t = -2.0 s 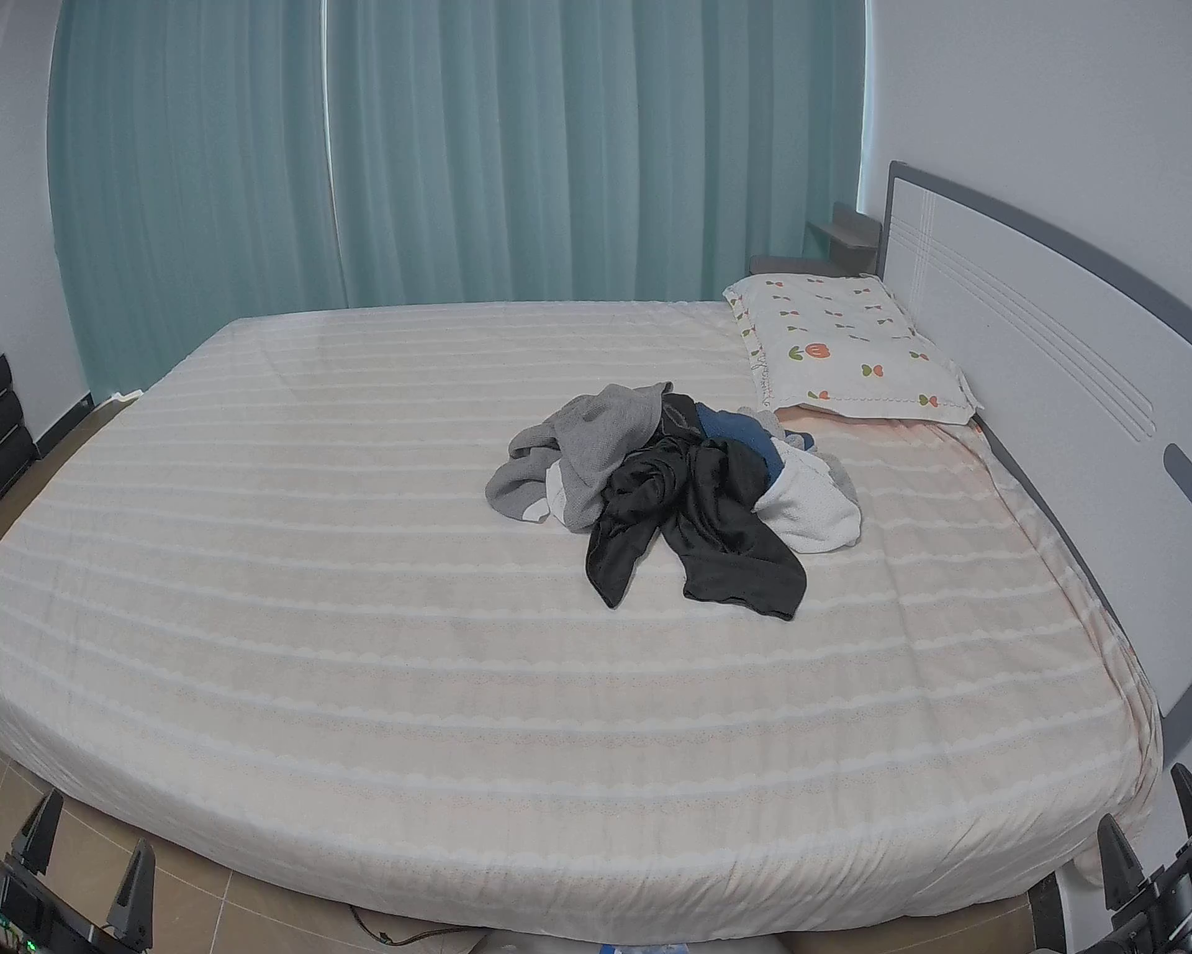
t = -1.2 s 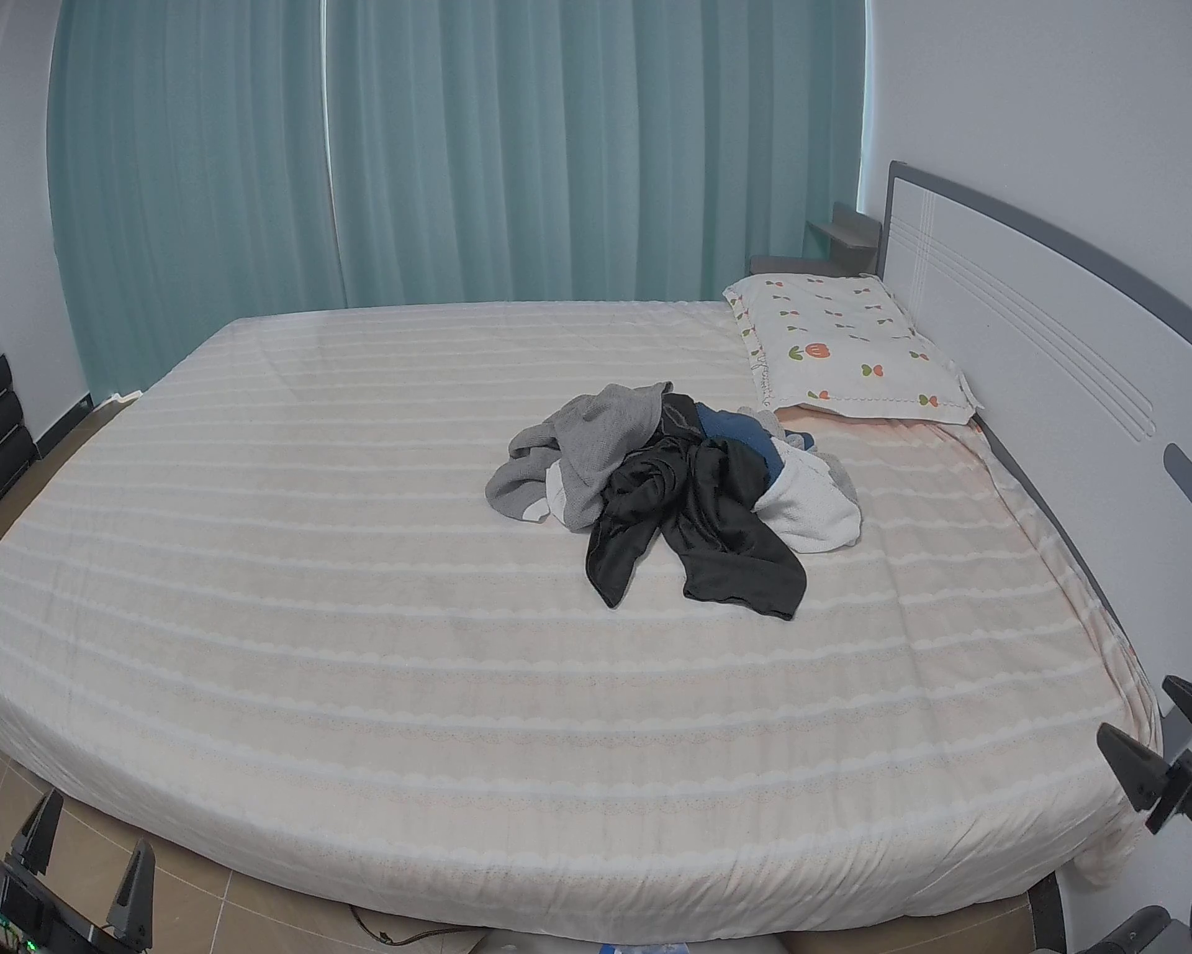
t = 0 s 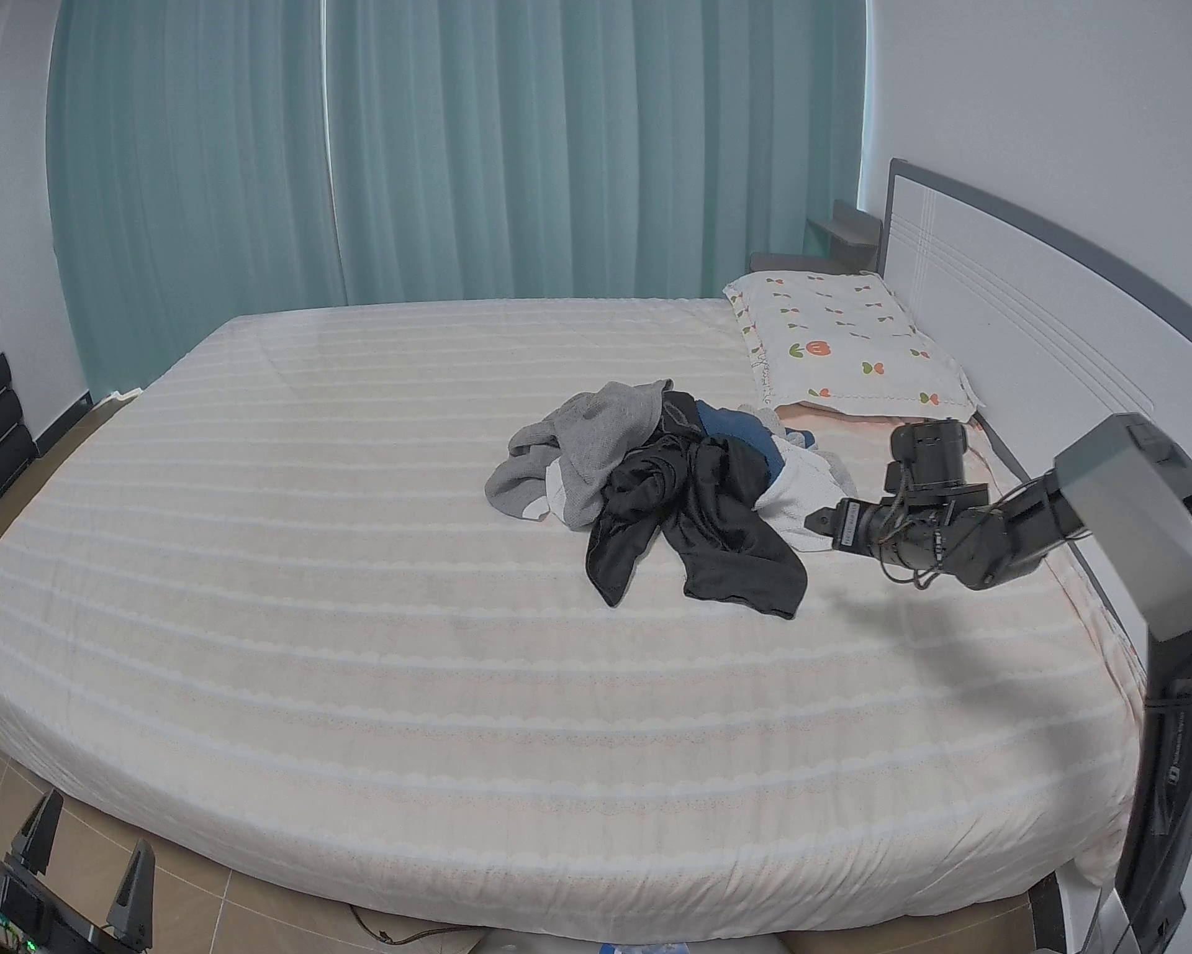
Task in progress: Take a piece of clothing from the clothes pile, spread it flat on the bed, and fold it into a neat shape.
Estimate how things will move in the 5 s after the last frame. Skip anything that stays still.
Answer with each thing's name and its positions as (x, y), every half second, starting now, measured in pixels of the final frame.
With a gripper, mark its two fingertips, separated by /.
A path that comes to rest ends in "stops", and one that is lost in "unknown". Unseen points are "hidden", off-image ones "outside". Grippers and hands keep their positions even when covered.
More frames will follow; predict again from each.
black T-shirt: (691, 520) (691, 519) (695, 522) (714, 542) (733, 562) (753, 582) (774, 601) (792, 617) (792, 617) (796, 600) (793, 590)
robot's left gripper: (60, 795)/(145, 843) (60, 795)/(146, 843) (60, 795)/(146, 843) (60, 795)/(146, 843) (60, 795)/(146, 843) (61, 795)/(146, 843) (61, 792)/(152, 849) (50, 783)/(134, 834) (83, 700)/(161, 757) (261, 664)/(350, 713) (480, 654)/(569, 689)
robot's right gripper: (802, 515)/(871, 532) (732, 565)/(797, 586) (763, 574)/(768, 575) (776, 573)/(780, 574) (798, 591)/(803, 594) (886, 539)/(888, 542) (887, 545)/(888, 547) (921, 514)/(921, 517) (919, 518)/(919, 521) (902, 466)/(902, 469) (870, 358)/(870, 363)

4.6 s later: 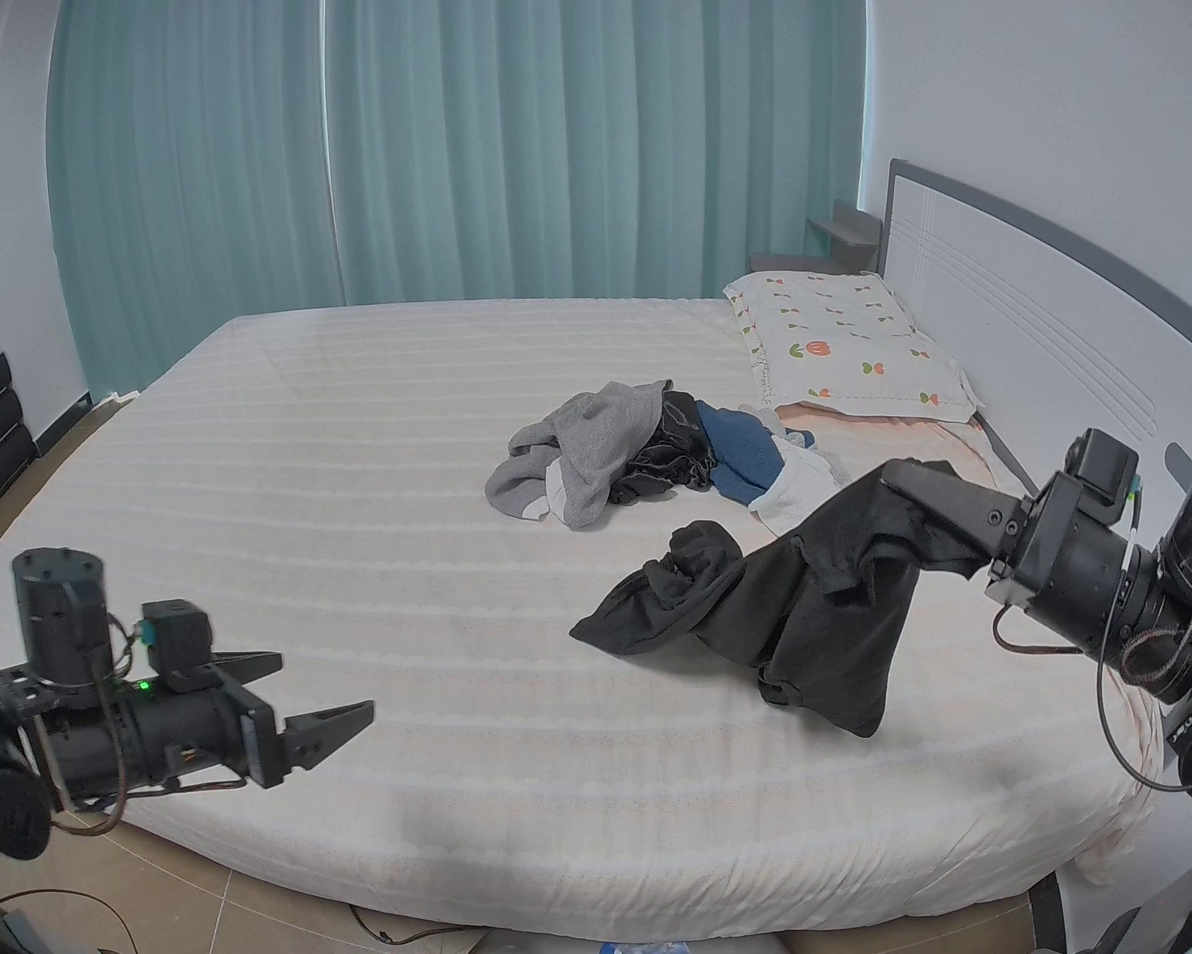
black T-shirt: (797, 596) (792, 588) (788, 580) (776, 576) (736, 586) (694, 606) (655, 651) (653, 643) (656, 639) (689, 648) (723, 651)
robot's left gripper: (302, 658)/(392, 704) (518, 648)/(606, 681) (588, 636)/(668, 654) (597, 659)/(601, 659) (525, 526)/(530, 524) (441, 531)/(445, 528) (439, 591)/(443, 588) (440, 606)/(444, 603) (433, 596)/(437, 592) (423, 589)/(427, 586) (421, 588)/(426, 584)
robot's right gripper: (896, 439)/(897, 443) (864, 342)/(865, 347) (855, 315)/(856, 321) (869, 345)/(870, 350) (830, 397)/(833, 401) (806, 441)/(809, 444) (794, 525)/(798, 528) (794, 534)/(797, 537) (798, 530)/(801, 533) (823, 502)/(827, 505) (843, 486)/(847, 488)

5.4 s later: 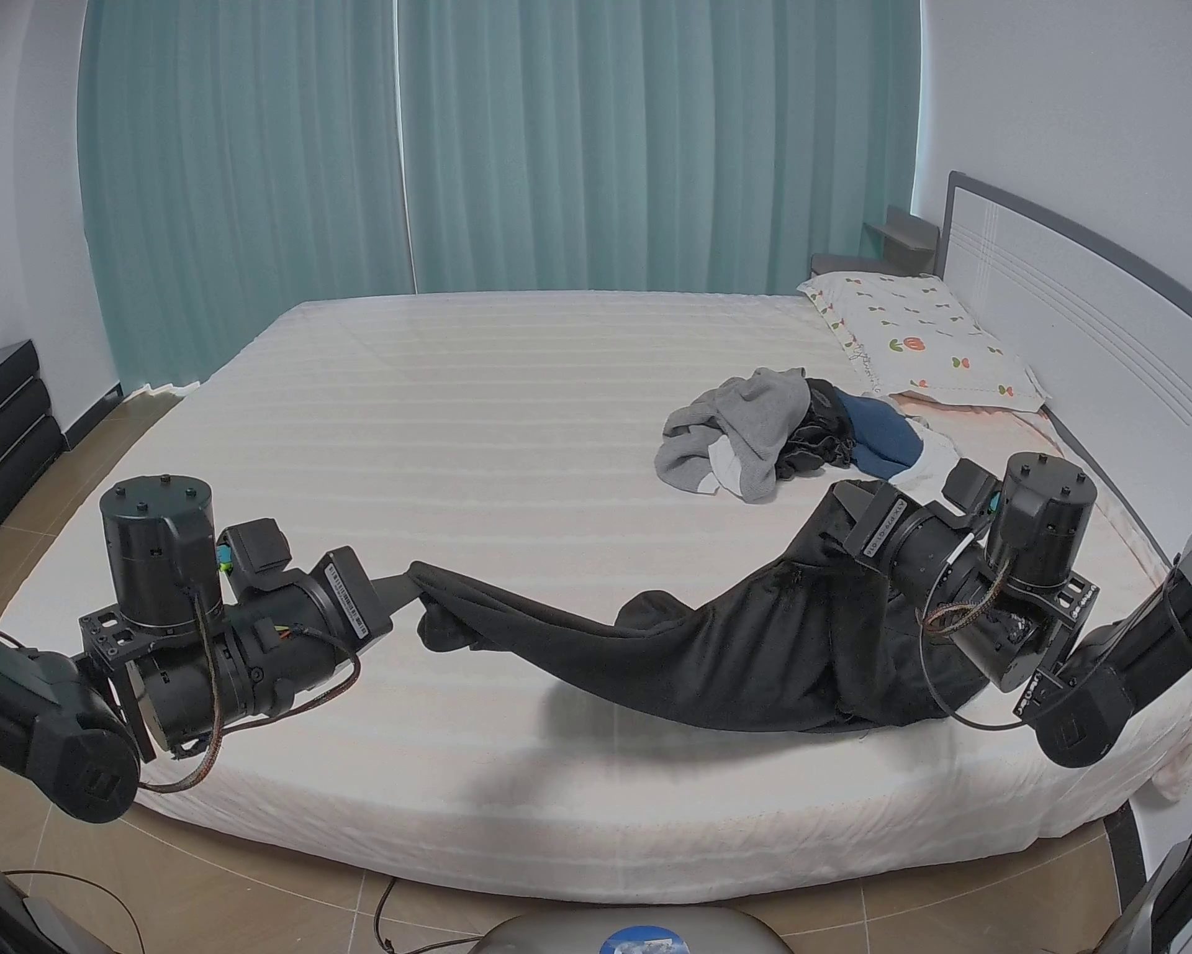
black T-shirt: (738, 647) (741, 647) (743, 648) (746, 649) (749, 650) (718, 587) (687, 524) (656, 460) (656, 514) (659, 586) (661, 619)
robot's left gripper: (421, 586)/(425, 583) (422, 588)/(426, 585) (421, 588)/(425, 585) (419, 587)/(423, 584) (425, 591)/(428, 588) (418, 574)/(422, 571) (357, 447)/(361, 443) (353, 298)/(357, 293) (409, 346)/(413, 342) (442, 401)/(445, 398) (456, 435)/(459, 432)
robot's right gripper: (845, 478)/(850, 481) (843, 474)/(847, 477) (838, 472)/(842, 475) (840, 469)/(844, 472) (846, 466)/(850, 470) (881, 417)/(885, 421) (983, 219)/(986, 226) (956, 133)/(960, 139) (891, 220)/(895, 225) (863, 298)/(867, 301) (861, 359)/(864, 362)

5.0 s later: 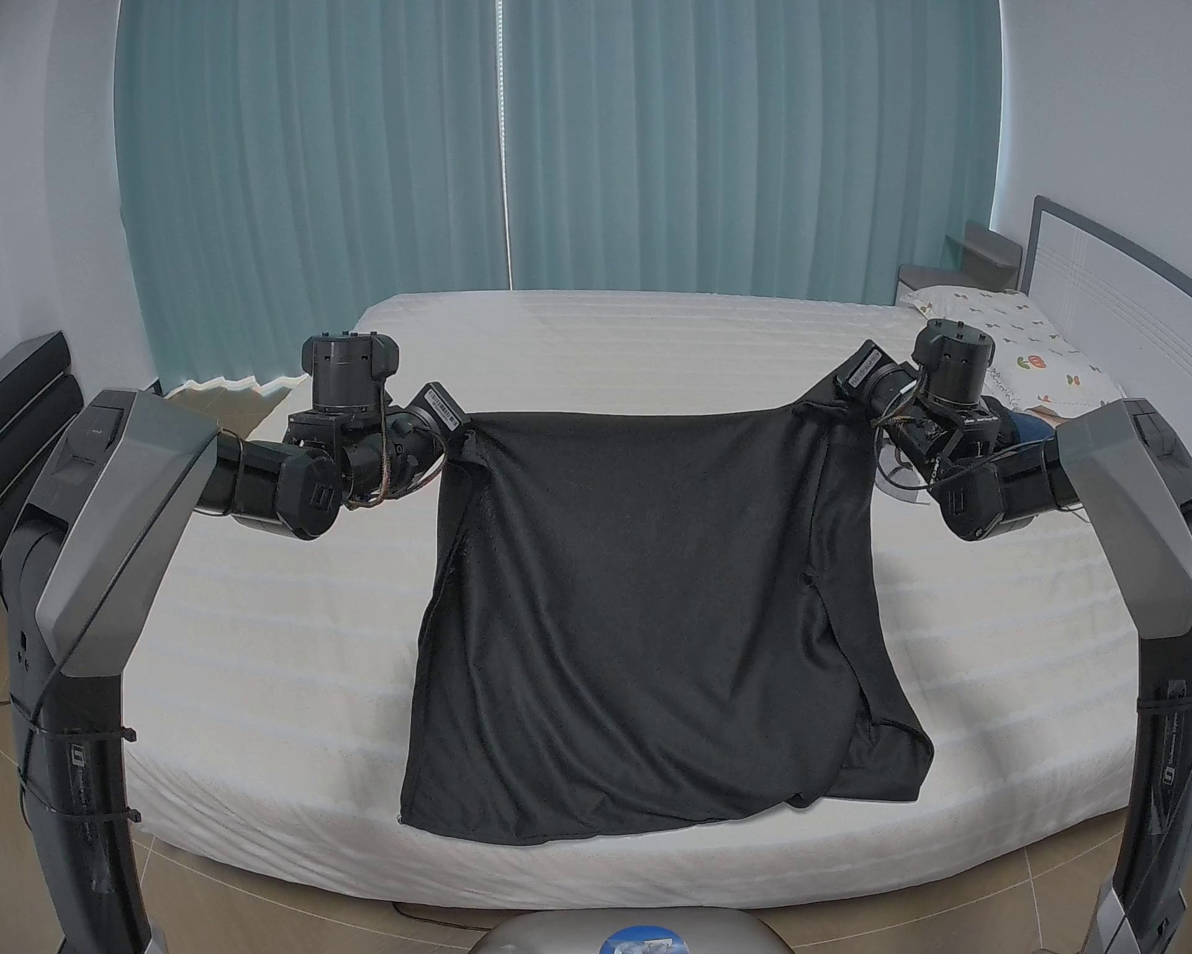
black T-shirt: (661, 619) (661, 648) (658, 674) (658, 701) (658, 706) (658, 706) (658, 706) (658, 706) (660, 705) (673, 702) (673, 702)
robot's left gripper: (456, 435)/(459, 432) (459, 449)/(463, 446) (467, 486)/(478, 476) (430, 577)/(483, 524) (418, 635)/(465, 573) (420, 651)/(454, 581) (417, 661)/(450, 591) stops
robot's right gripper: (861, 359)/(864, 362) (851, 379)/(855, 382) (829, 429)/(840, 437) (818, 511)/(873, 543) (829, 526)/(886, 557) (784, 569)/(852, 590) (778, 605)/(849, 614) (819, 616)/(823, 616) (871, 582)/(875, 583) (931, 568)/(934, 569) (908, 554)/(955, 590)

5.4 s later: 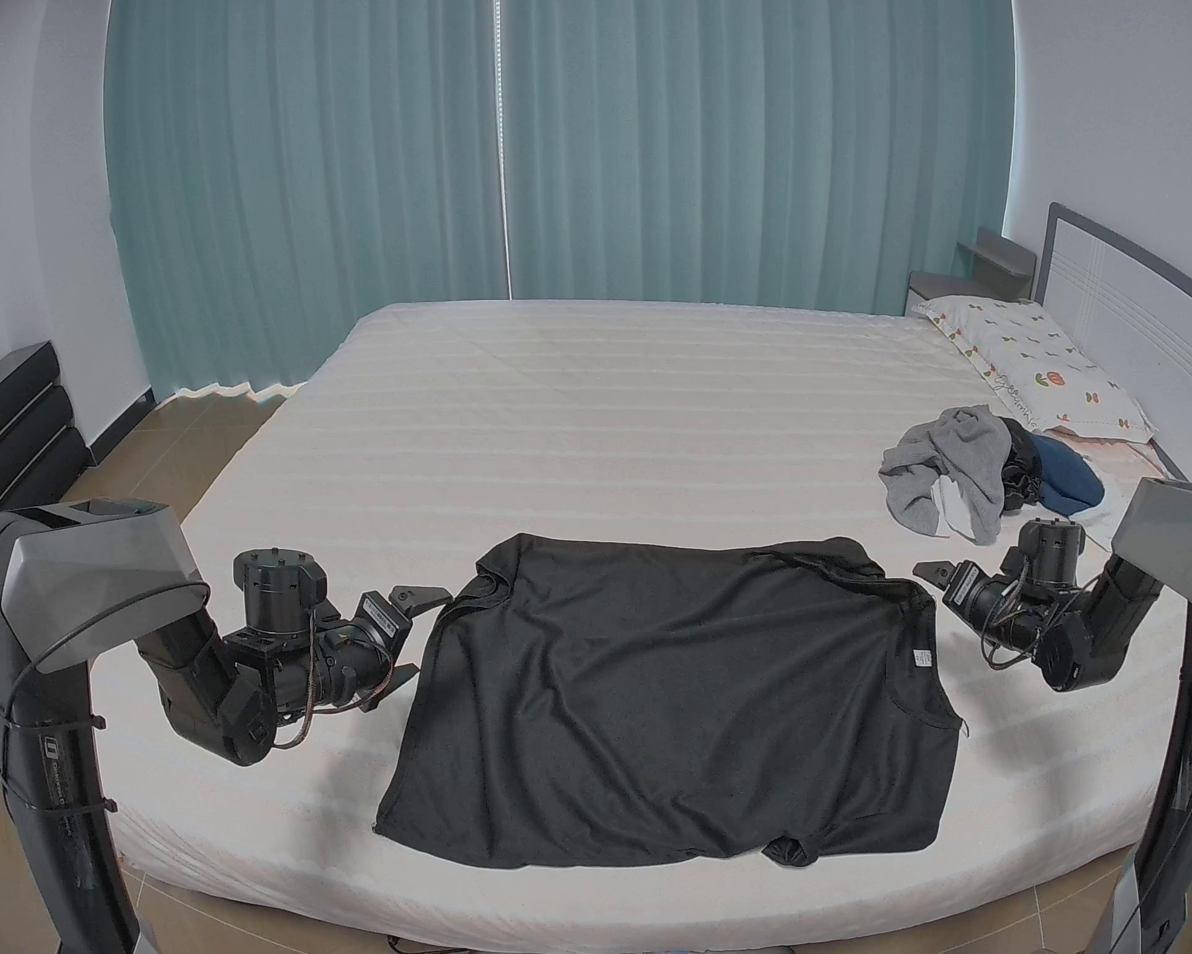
black T-shirt: (674, 702) (672, 661) (656, 645) (631, 645) (615, 637) (612, 617) (611, 609) (611, 609) (611, 607) stops
robot's left gripper: (416, 668)/(448, 600) (413, 711)/(449, 643) (415, 730)/(450, 661) (413, 741)/(449, 673) (389, 741)/(433, 682) (346, 735)/(399, 685) (333, 718)/(382, 667) (350, 684)/(357, 676) (334, 666)/(337, 662) (330, 651)/(332, 647) (325, 637)/(328, 634)
robot's right gripper: (922, 564)/(965, 605) (897, 604)/(935, 654) (876, 624)/(912, 678) (881, 632)/(919, 684) (869, 655)/(912, 700) (865, 663)/(910, 706) (864, 661)/(908, 705) (858, 666)/(903, 709) (832, 666)/(878, 706) (812, 665)/(851, 697) (841, 627)/(843, 629)

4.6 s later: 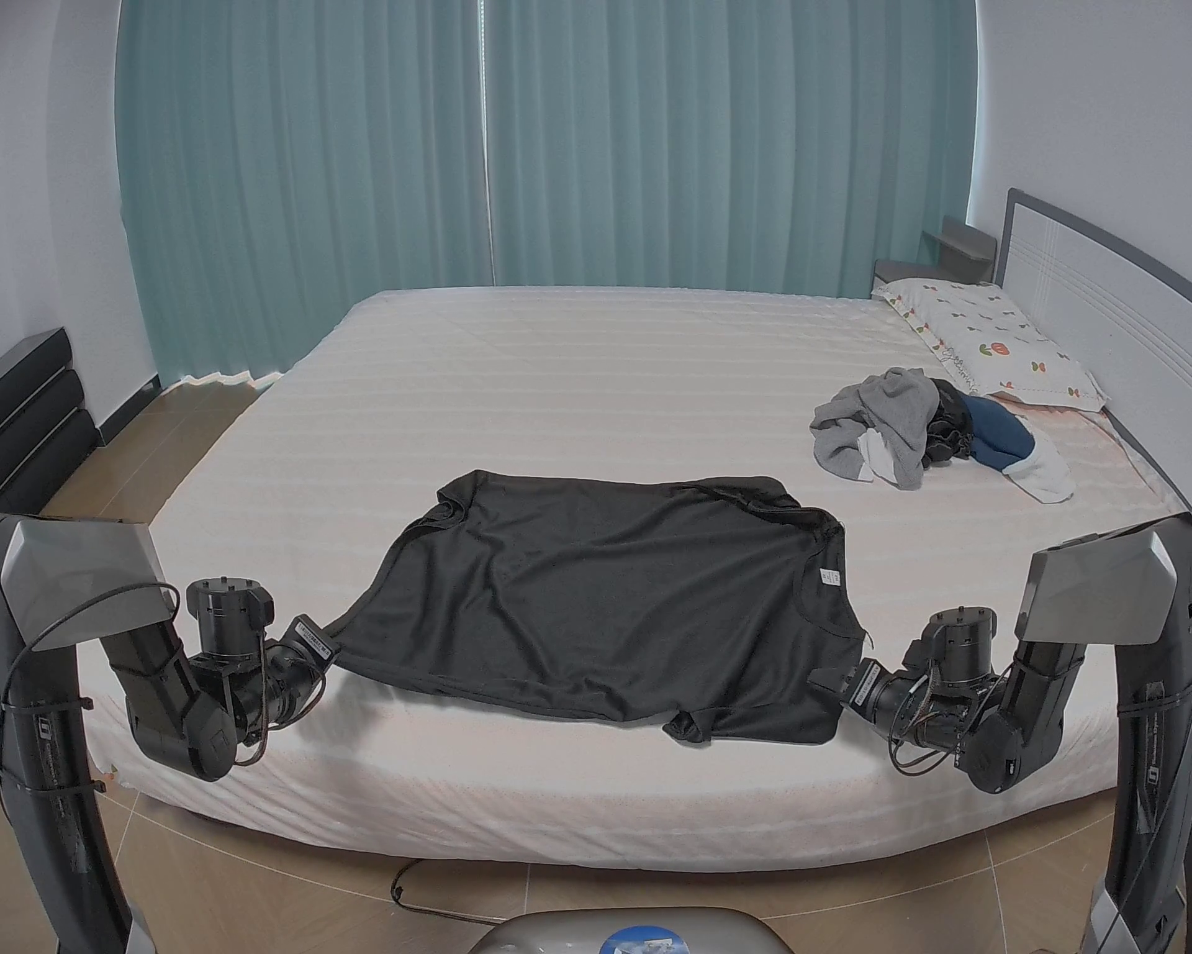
black T-shirt: (611, 604) (609, 596) (613, 570) (604, 565) (600, 565) (600, 566) (601, 567) (605, 572) (615, 595) (626, 631) (626, 637)
robot's left gripper: (329, 651)/(331, 647) (326, 626)/(328, 622) (316, 560)/(318, 556) (317, 569)/(318, 565) (322, 585)/(324, 581) (324, 592)/(326, 588) (324, 591)/(325, 587) (325, 606)/(327, 602) (328, 663)/(331, 659) (334, 742)/(338, 739) (335, 756)/(365, 738)
robot's right gripper: (820, 672)/(841, 689) (842, 612)/(844, 614) (830, 518)/(833, 521) (809, 503)/(812, 506) (784, 527)/(832, 564) (769, 578)/(820, 615) (732, 610)/(771, 634) (786, 650)/(789, 652) (862, 706)/(865, 708) (899, 783)/(902, 784) (871, 759)/(925, 777)

